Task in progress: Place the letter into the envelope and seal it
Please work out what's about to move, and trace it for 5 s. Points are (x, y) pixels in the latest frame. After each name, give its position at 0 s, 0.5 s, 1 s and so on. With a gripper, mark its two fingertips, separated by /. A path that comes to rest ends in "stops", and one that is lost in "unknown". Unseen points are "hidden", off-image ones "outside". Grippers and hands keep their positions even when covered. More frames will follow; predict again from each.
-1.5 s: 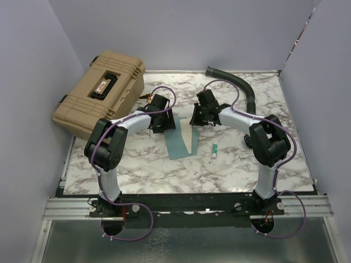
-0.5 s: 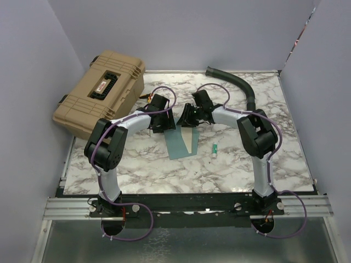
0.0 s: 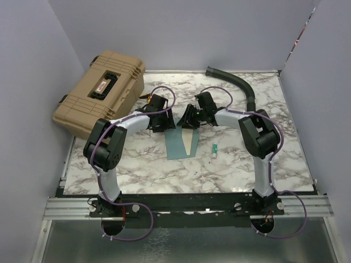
teal envelope: (182, 139) (181, 139) (181, 140) (180, 139) (179, 139) (177, 140) stops
robot's right gripper: (177, 125)/(182, 127) (188, 122)/(193, 124) (191, 127)/(193, 128) (189, 127)/(190, 128) (189, 128)/(190, 129) (186, 127)/(186, 127) (186, 126)/(189, 127) (185, 127)/(186, 127) (187, 122)/(187, 123) (183, 121)/(184, 121) (181, 123)/(181, 123)

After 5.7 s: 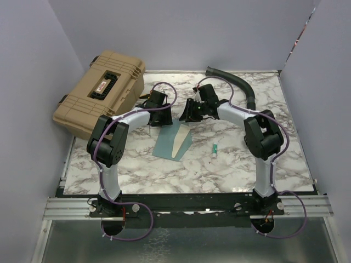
robot's left gripper: (163, 125)/(173, 124) (162, 126)/(171, 125) (162, 127)/(171, 126) (163, 127)/(172, 126) (163, 127)/(173, 126) (162, 129)/(173, 127) (161, 136)/(170, 134) (162, 136)/(170, 134) (163, 136)/(171, 134) (164, 134)/(173, 133) (165, 131)/(172, 130)
robot's right gripper: (180, 120)/(186, 121) (188, 131)/(191, 133) (185, 130)/(188, 131) (184, 128)/(185, 129) (181, 127)/(182, 128) (184, 128)/(187, 130) (182, 134)/(184, 135) (180, 133)/(180, 133) (181, 132)/(184, 134) (181, 130)/(185, 132) (178, 130)/(181, 132)

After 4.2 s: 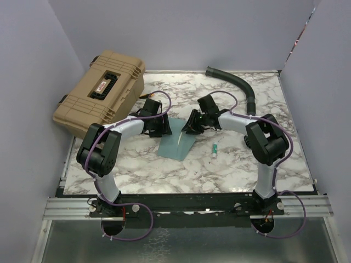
green and white glue stick: (214, 150) (214, 150) (214, 150) (214, 150) (217, 152) (219, 154) (211, 140) (203, 125) (197, 121) (194, 124) (193, 126)
robot's left gripper: (163, 136)/(172, 134) (165, 132)/(172, 130) (165, 131)/(172, 130) (159, 129)/(172, 126) (147, 113)/(164, 111) (146, 112)/(163, 109) (149, 112)/(166, 109) (177, 116)/(190, 115) (190, 127)/(198, 123) (189, 126)/(197, 121) (194, 126)/(197, 124)
robot's right gripper: (182, 131)/(186, 133) (180, 130)/(183, 132) (179, 129)/(182, 131) (196, 119)/(204, 122) (216, 148)/(226, 150) (215, 153)/(224, 155) (219, 156)/(219, 156) (205, 132)/(206, 132) (198, 125)/(198, 124) (197, 127)/(197, 127) (195, 130)/(195, 129)

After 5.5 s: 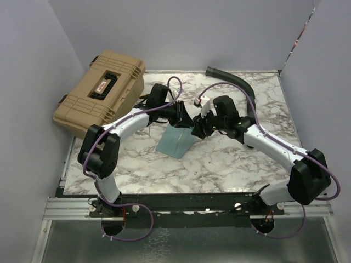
green and white glue stick: (192, 128) (191, 110) (191, 98) (190, 96) (191, 99) (180, 94) (180, 103) (183, 115) (182, 117) (184, 118) (188, 120)
robot's left gripper: (194, 126)/(195, 125) (189, 107)/(191, 106) (191, 94)/(191, 92) (191, 95)/(191, 93) (190, 95)/(190, 93) (173, 86)/(173, 84) (179, 102)/(180, 101) (183, 114)/(185, 113) (182, 114)/(184, 113) (182, 113)/(184, 113) (188, 118)/(190, 117)
robot's right gripper: (192, 132)/(197, 127) (197, 105)/(206, 106) (193, 100)/(196, 104) (192, 96)/(194, 100) (195, 98)/(195, 98) (214, 92)/(214, 92) (226, 120)/(228, 120) (227, 135)/(229, 135) (223, 134)/(233, 135) (214, 115)/(224, 116) (192, 122)/(196, 115)

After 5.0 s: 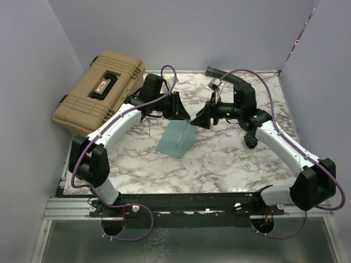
green and white glue stick: (188, 120) (191, 119) (189, 112) (187, 101) (185, 94) (185, 93) (183, 93) (181, 96) (181, 104) (183, 106) (185, 107)
robot's left gripper: (189, 118)/(190, 117) (191, 116)/(193, 116) (191, 111)/(194, 110) (187, 98)/(192, 95) (189, 94)/(190, 94) (188, 93)/(189, 92) (187, 95)/(188, 94) (187, 96)/(187, 96) (184, 105)/(185, 105) (188, 106)/(188, 107) (190, 108)/(190, 109)
robot's right gripper: (191, 122)/(196, 115) (188, 125)/(192, 118) (187, 118)/(187, 118) (184, 102)/(184, 102) (183, 102)/(184, 102) (183, 102)/(184, 102) (182, 103)/(182, 103) (180, 103)/(181, 103) (188, 90)/(194, 88) (183, 90)/(190, 89) (182, 98)/(183, 98)

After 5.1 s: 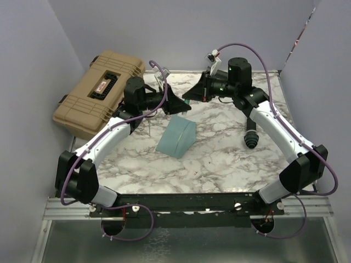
green and white glue stick: (186, 107) (183, 94) (187, 102) (188, 110) (186, 110) (187, 110) (186, 109) (185, 107) (183, 101) (186, 106) (190, 115)
robot's left gripper: (191, 107)/(191, 107) (186, 93)/(186, 93) (190, 103)/(191, 104) (191, 114)/(191, 115) (190, 114)/(190, 115) (190, 113)/(190, 114) (190, 113)/(190, 114) (189, 113)/(189, 113) (186, 102)/(187, 102) (190, 111)/(190, 111) (192, 120)/(192, 120)
robot's right gripper: (183, 97)/(184, 97) (182, 84)/(183, 85) (187, 94)/(197, 92) (189, 109)/(190, 104) (188, 107)/(190, 103) (190, 104)/(195, 97) (188, 107)/(189, 103) (186, 104)/(186, 104) (184, 94)/(185, 94) (191, 99)/(196, 99) (193, 112)/(192, 107)

